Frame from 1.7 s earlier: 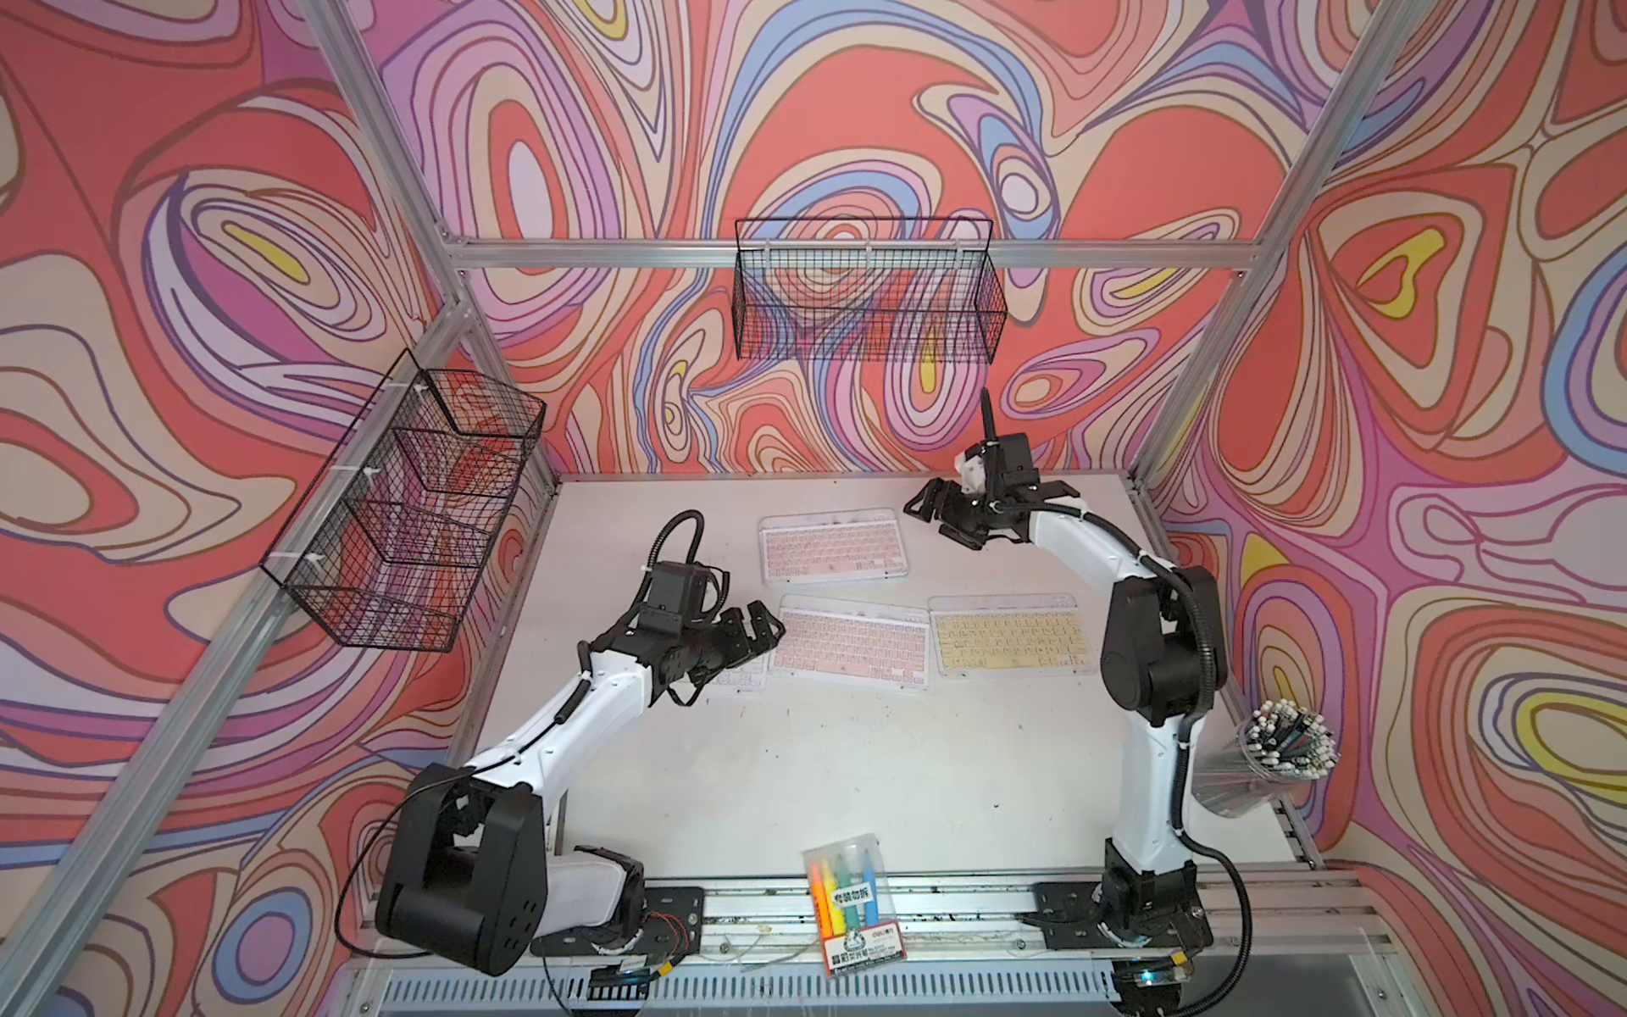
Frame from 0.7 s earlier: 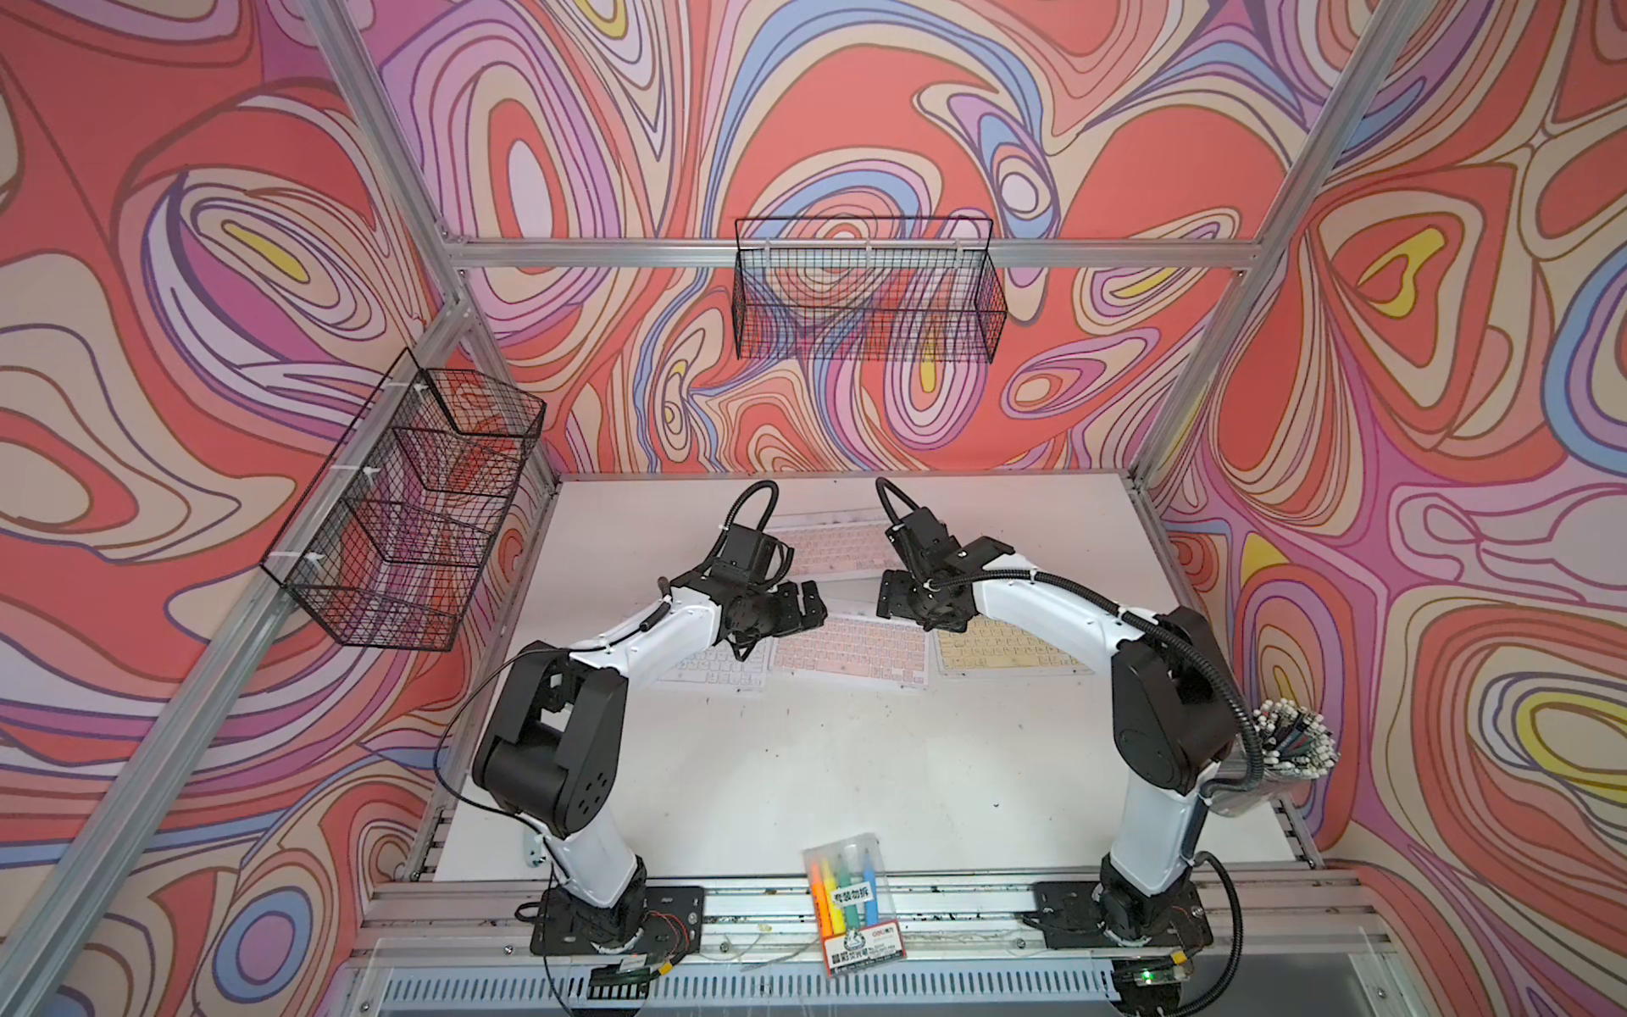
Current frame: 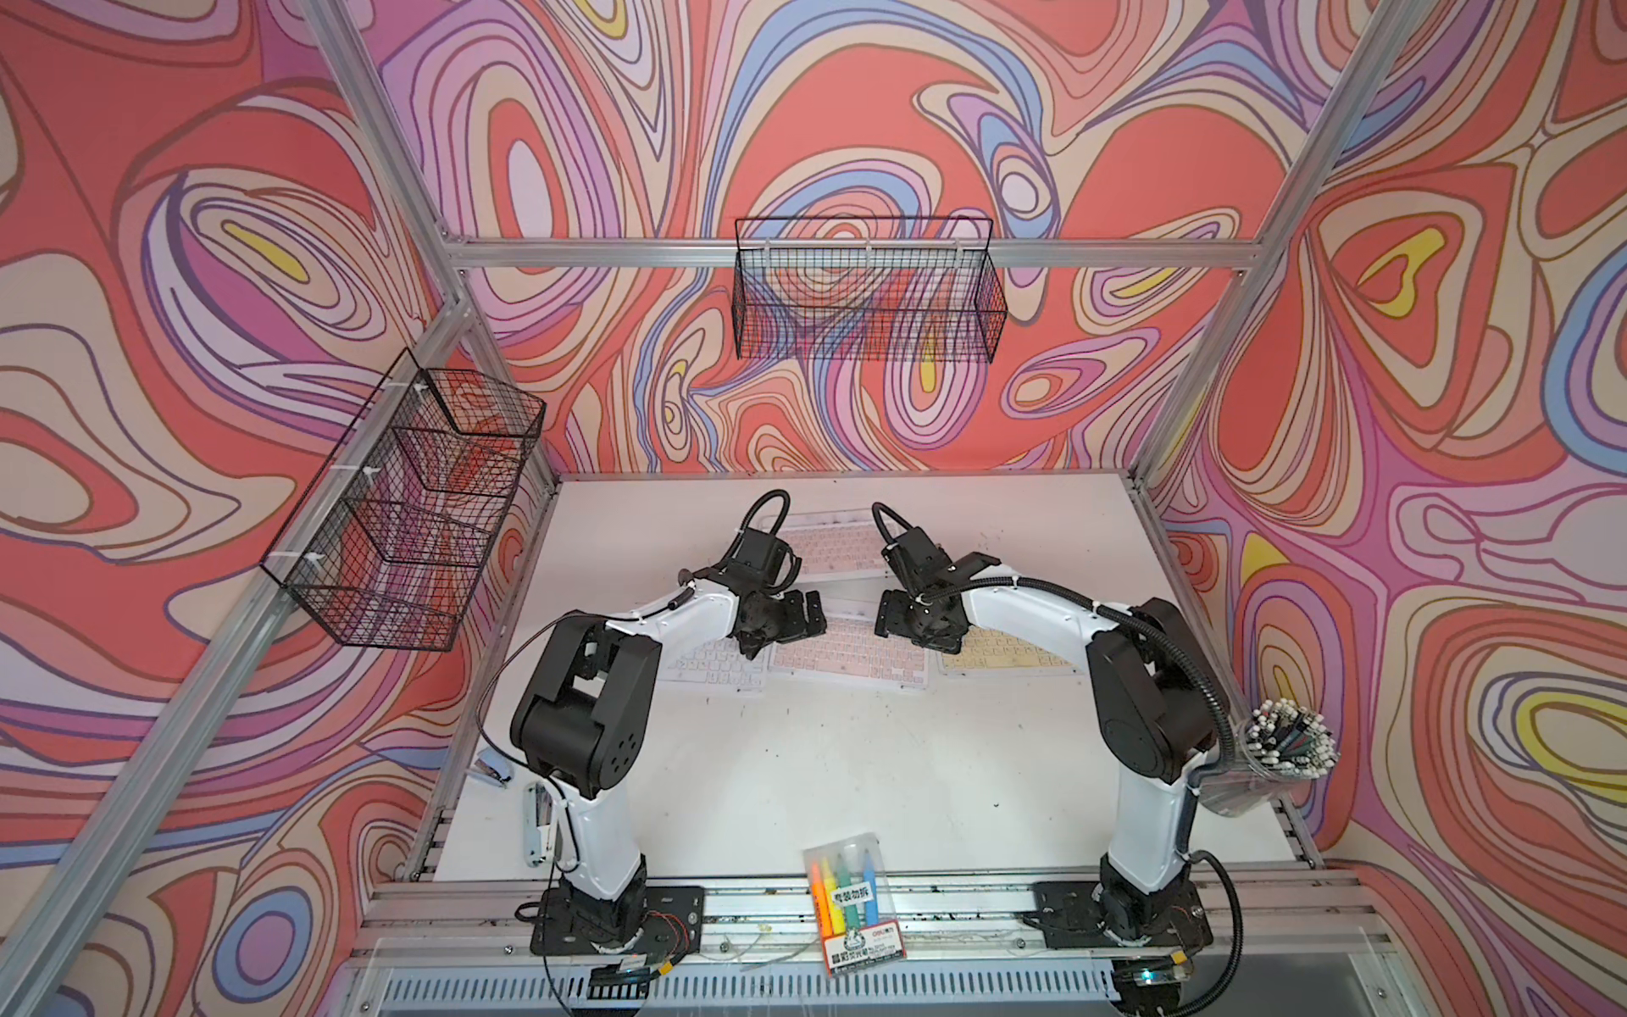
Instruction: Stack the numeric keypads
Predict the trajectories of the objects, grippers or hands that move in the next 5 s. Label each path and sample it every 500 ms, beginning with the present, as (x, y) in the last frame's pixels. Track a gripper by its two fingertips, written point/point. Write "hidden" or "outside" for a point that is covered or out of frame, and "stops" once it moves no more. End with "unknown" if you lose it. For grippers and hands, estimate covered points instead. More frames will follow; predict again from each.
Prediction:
robot's right gripper: (884, 627)/(932, 639) (883, 635)/(930, 647) (886, 642)/(932, 653) (887, 640)/(933, 650) (887, 632)/(928, 642) (896, 626)/(926, 642) (902, 631)/(922, 646) (904, 636)/(919, 650) (904, 621)/(916, 635) (888, 613)/(896, 626) (892, 613)/(903, 625)

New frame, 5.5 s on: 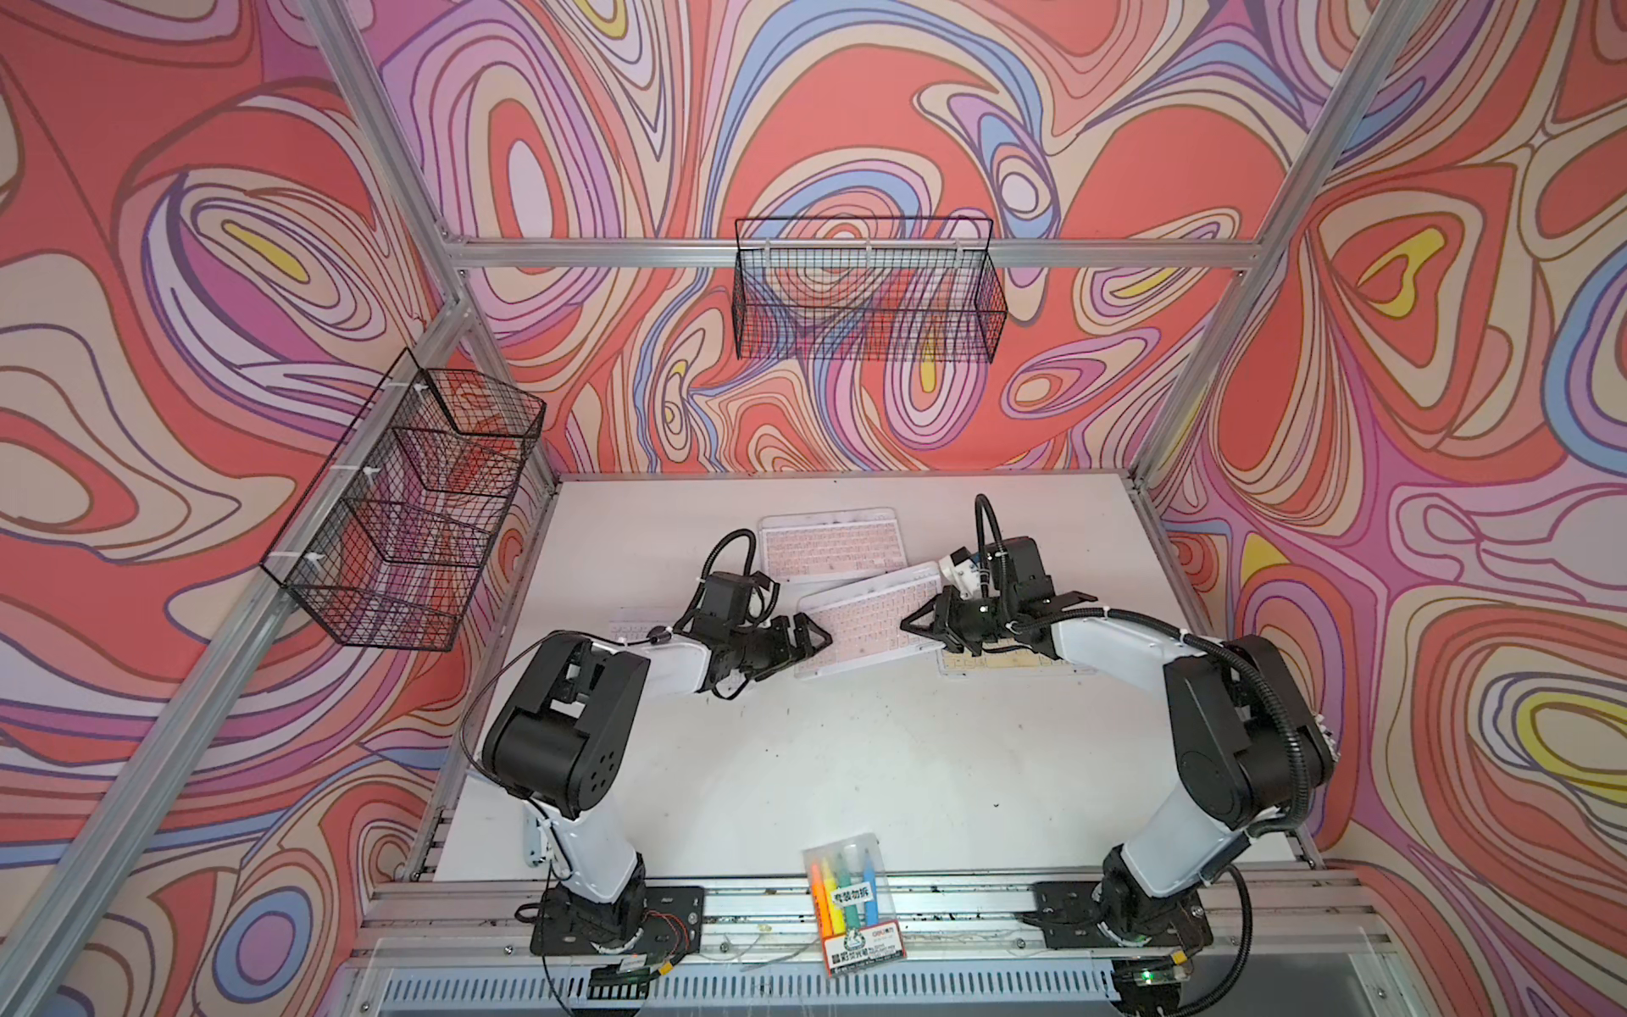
pink keyboard: (867, 618) (866, 601) (855, 570) (840, 548) (837, 540) (833, 531) (831, 528) (831, 531) stops
robot's left gripper: (797, 657)/(831, 641) (790, 659)/(826, 641) (784, 643)/(820, 625) (778, 639)/(816, 622) (773, 639)/(810, 620) (763, 633)/(800, 612) (763, 638)/(801, 617) stops
robot's right gripper: (901, 626)/(907, 630) (903, 618)/(903, 618) (889, 574)/(889, 575) (866, 545)/(866, 545) (865, 512)/(866, 512) (861, 525)/(861, 526) (869, 530)/(869, 530) (868, 537)/(868, 538) (870, 538)/(876, 548) (877, 544)/(886, 554) (882, 542)/(894, 552)

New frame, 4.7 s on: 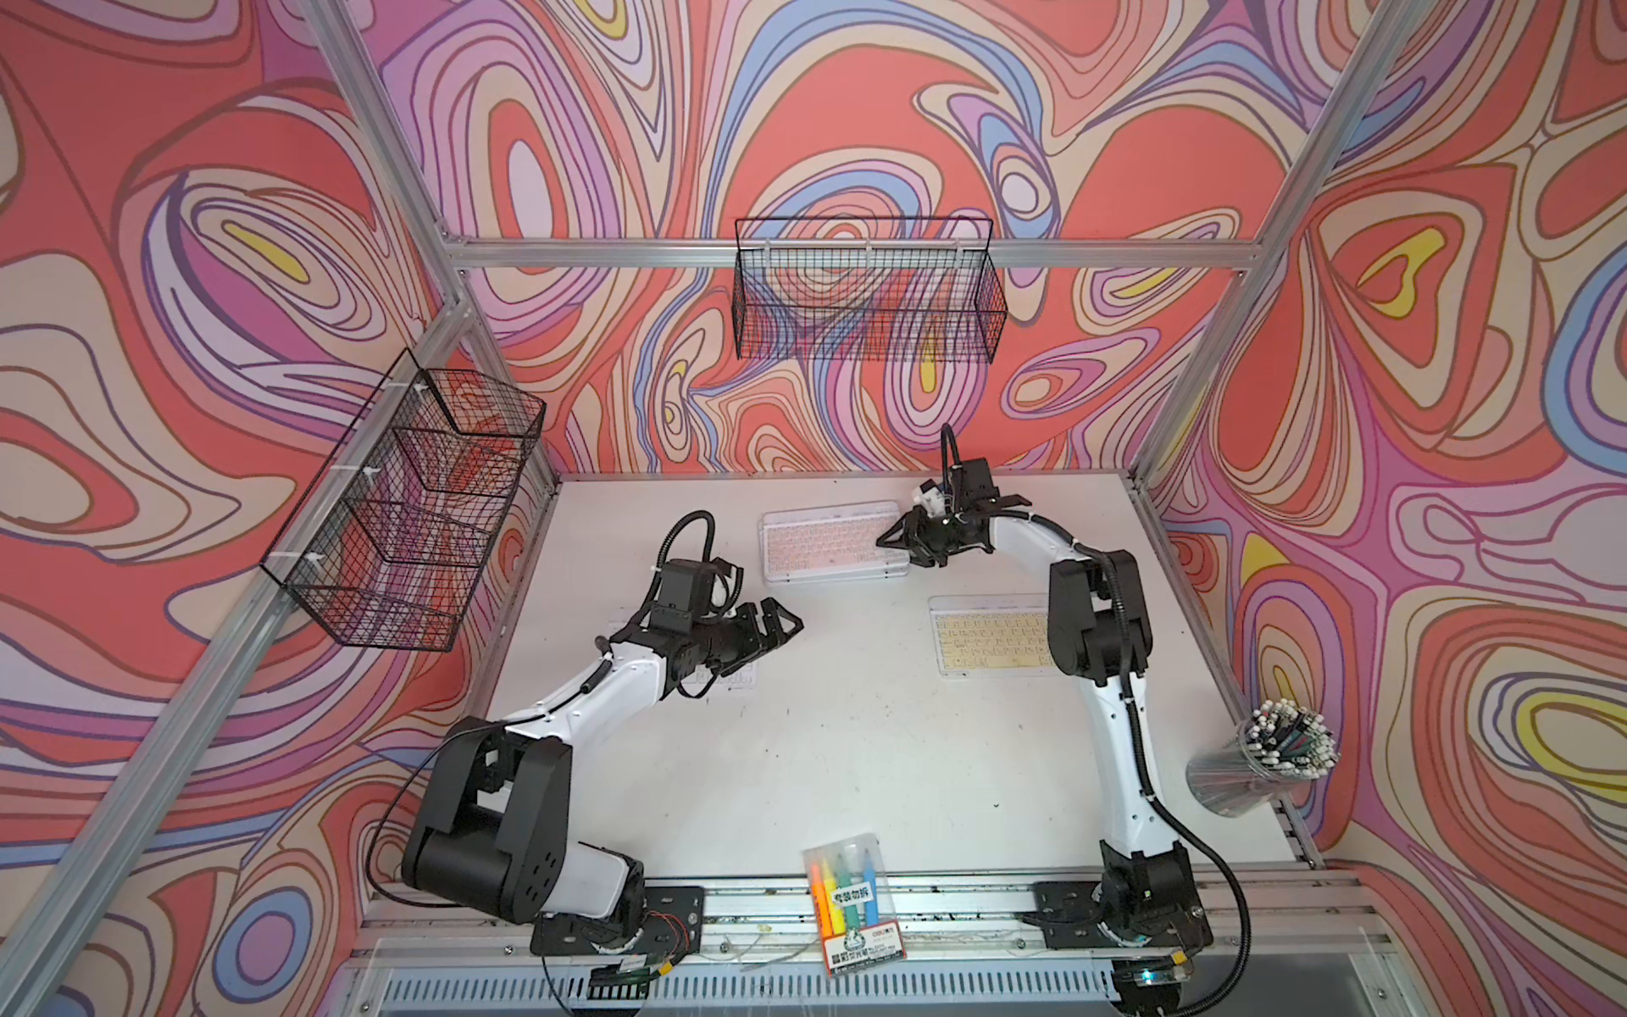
white keyboard: (681, 651) (681, 651) (681, 651) (681, 651) (681, 651) (681, 651) (681, 651) (709, 652) (756, 656) (777, 659) (778, 659)
robot's left gripper: (763, 646)/(801, 624) (763, 648)/(800, 626) (756, 647)/(796, 625) (720, 612)/(769, 589) (656, 629)/(709, 602) (602, 665)/(650, 626) (592, 668)/(634, 626) (625, 641)/(663, 603) (686, 651)/(727, 621) (680, 670)/(726, 640) (674, 660)/(730, 634)
robot's right gripper: (879, 542)/(890, 552) (887, 542)/(899, 552) (919, 512)/(935, 523) (889, 535)/(938, 547) (893, 572)/(949, 576) (882, 588)/(936, 593) (859, 614)/(911, 618) (831, 623)/(881, 630) (833, 624)/(883, 635) (838, 618)/(894, 628) (821, 627)/(877, 631)

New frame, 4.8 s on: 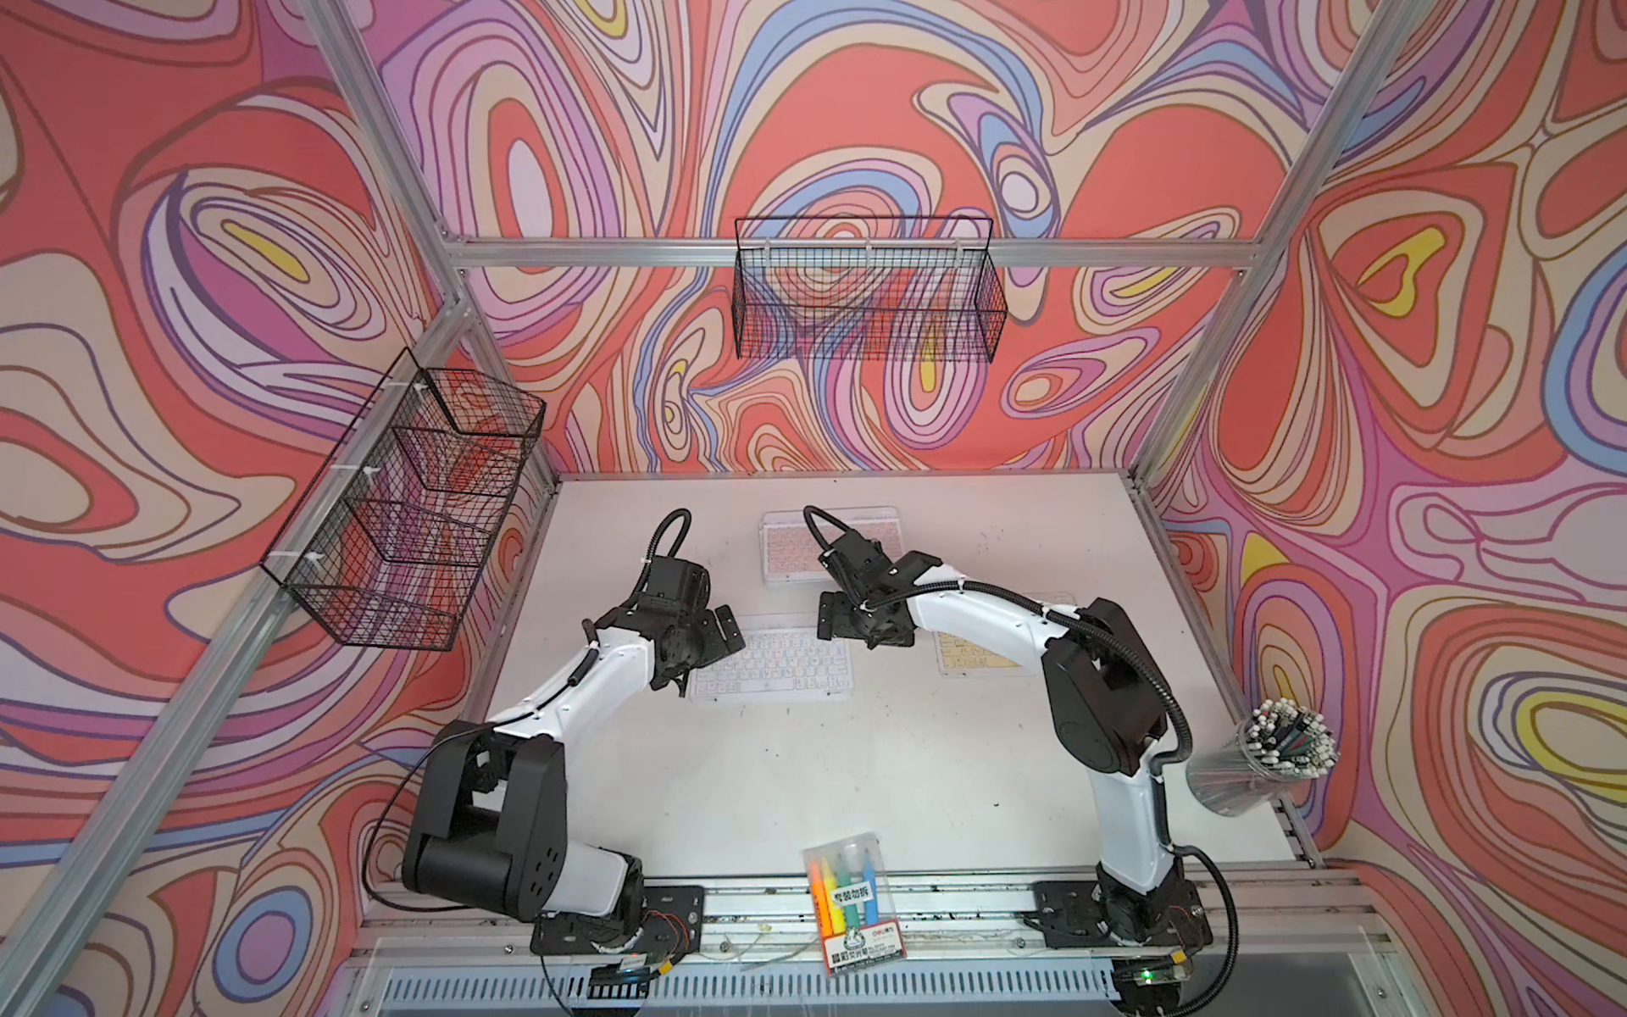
robot's right gripper: (828, 626)/(885, 631) (817, 636)/(872, 639) (815, 637)/(866, 643) (812, 646)/(864, 652) (809, 646)/(860, 653) (799, 646)/(850, 654) (804, 646)/(848, 655) (817, 637)/(839, 654) stops

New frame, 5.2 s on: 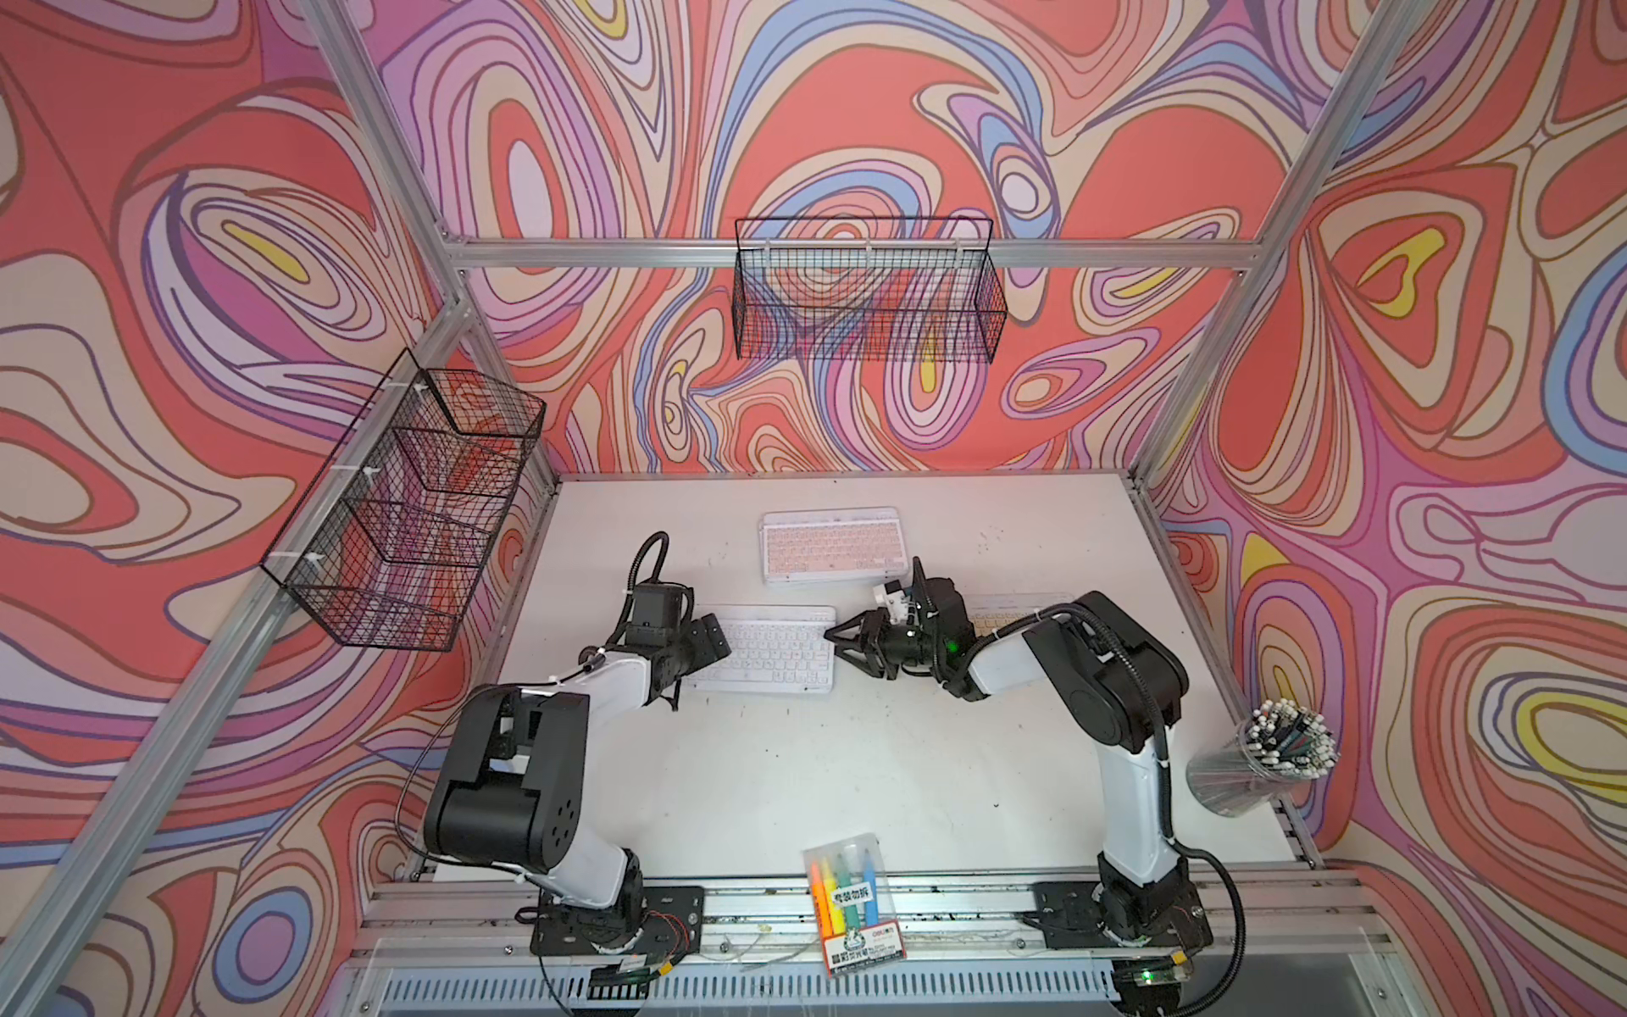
white keyboard: (760, 648) (769, 647) (775, 638) (788, 630) (792, 626) (792, 623) (796, 613) (814, 587) (822, 552) (829, 522) (830, 524)
robot's left gripper: (680, 659)/(726, 637) (683, 659)/(728, 637) (702, 656)/(744, 636) (716, 659)/(755, 638) stops
robot's right gripper: (823, 635)/(831, 650) (820, 646)/(834, 657) (795, 637)/(806, 648) (803, 628)/(823, 641) (826, 618)/(841, 628) (835, 619)/(835, 619) (835, 610)/(836, 610) (858, 582)/(858, 582) (875, 539)/(875, 540) (879, 517)/(879, 517) (877, 512)/(877, 512)

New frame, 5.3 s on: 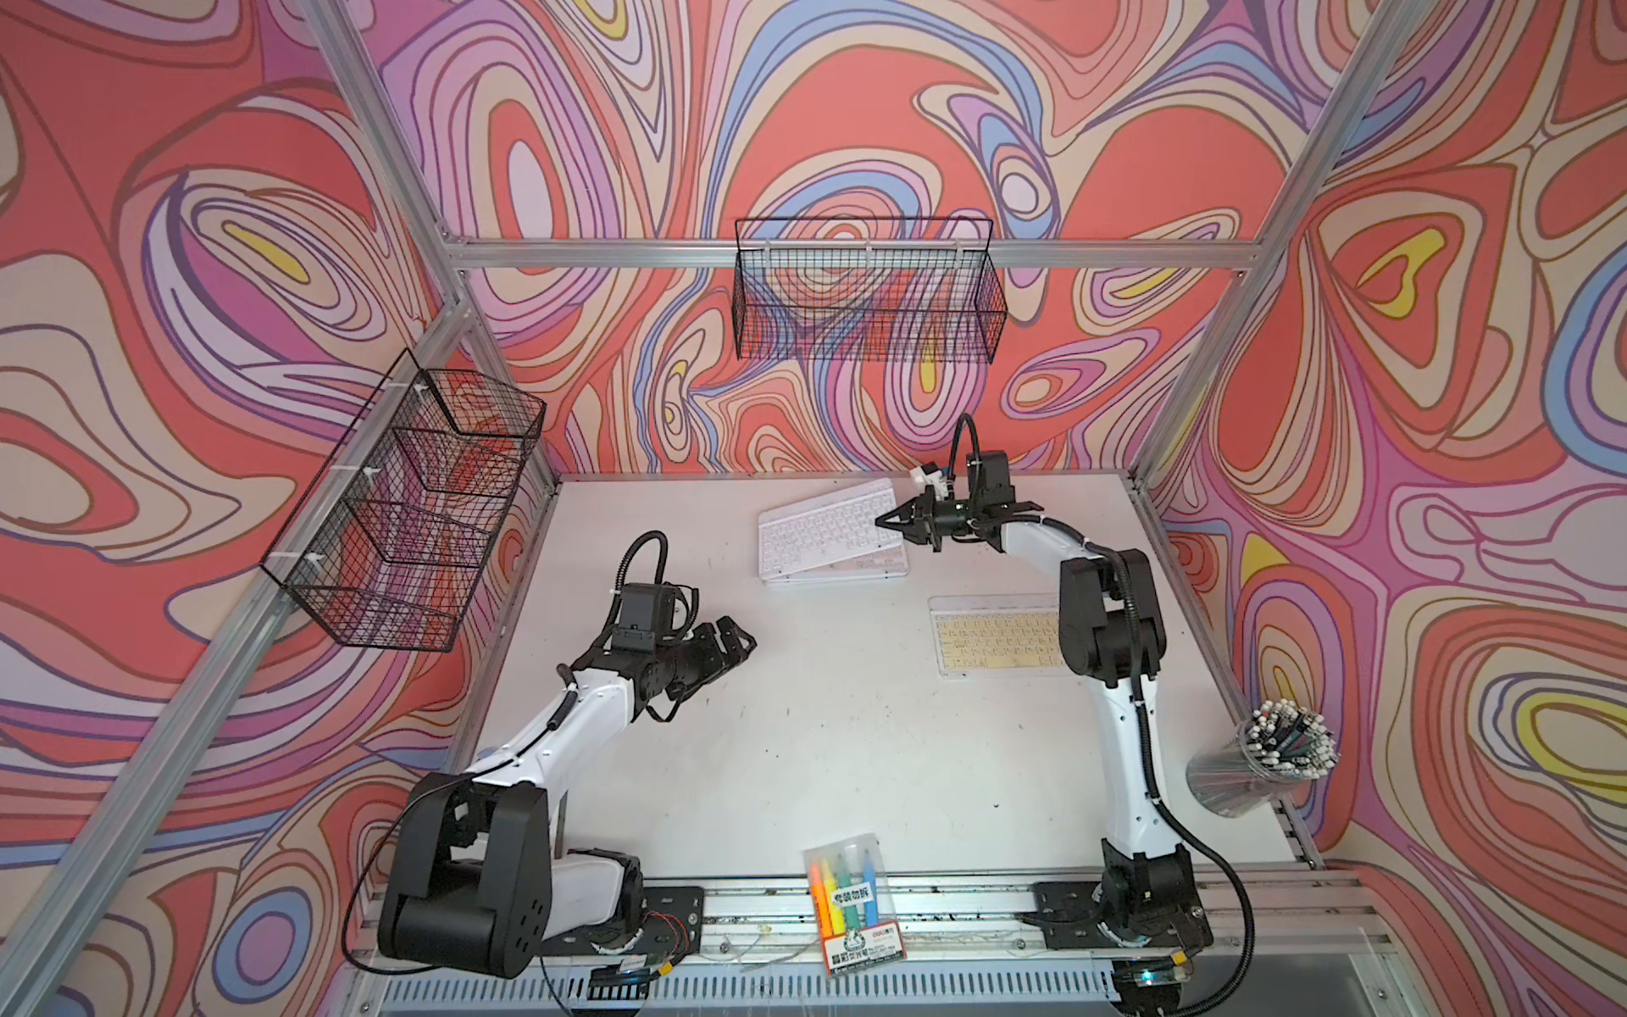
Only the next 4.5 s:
robot's right gripper: (878, 521)/(878, 521) (882, 525)/(882, 525) (883, 532)/(884, 533) (885, 533)/(890, 542) (892, 534)/(899, 544) (940, 522)/(961, 543) (971, 532)/(1013, 556) (994, 561)/(1044, 582) (1031, 590)/(1083, 615) (1037, 596)/(1084, 623)

